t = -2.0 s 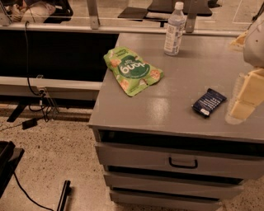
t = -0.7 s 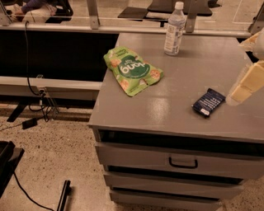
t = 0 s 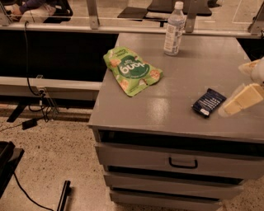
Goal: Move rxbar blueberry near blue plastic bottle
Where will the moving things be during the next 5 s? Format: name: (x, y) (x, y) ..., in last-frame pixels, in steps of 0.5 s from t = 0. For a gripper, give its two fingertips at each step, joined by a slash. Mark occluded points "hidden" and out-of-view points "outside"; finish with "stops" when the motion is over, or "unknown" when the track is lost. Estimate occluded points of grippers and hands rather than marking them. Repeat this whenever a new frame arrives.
dark blue rxbar blueberry bar: (209, 103) (209, 103) (209, 103) (209, 103) (209, 103) (209, 102) (206, 102) (205, 102) (205, 102) (197, 96) (195, 93)
robot gripper: (222, 113)/(240, 68) (220, 119)/(240, 77) (214, 120)/(235, 82) (210, 119)/(229, 85) (207, 118)/(223, 88) (206, 115)/(219, 90) (206, 111)/(214, 94) (206, 110)/(214, 94) (206, 110)/(214, 94) (211, 94)/(214, 87) (214, 84)/(216, 81)

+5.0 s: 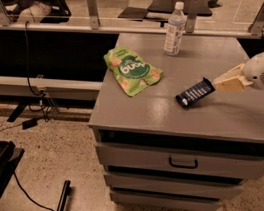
dark blue rxbar blueberry bar: (195, 93) (197, 91) (197, 88) (197, 84) (198, 75) (200, 66) (200, 59) (197, 56) (193, 52) (191, 48) (193, 47)
robot gripper: (214, 84)/(216, 81) (215, 81)/(216, 77) (212, 74)/(213, 70) (209, 66)/(211, 63) (208, 56)/(209, 53) (207, 47)/(209, 44) (207, 41)/(208, 37) (199, 37)/(201, 34) (196, 33)/(198, 30) (195, 30)/(197, 28) (197, 29)/(198, 26)

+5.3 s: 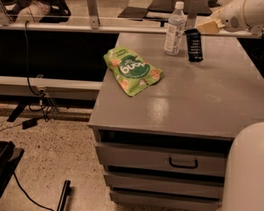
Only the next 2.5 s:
dark blue rxbar blueberry bar: (194, 45) (193, 45) (192, 46) (190, 47) (181, 55) (172, 63)
robot gripper: (198, 28)/(200, 25) (197, 29)/(198, 26) (195, 30)/(197, 27) (193, 30)/(195, 27) (188, 38)/(202, 21) (184, 45)/(210, 14)

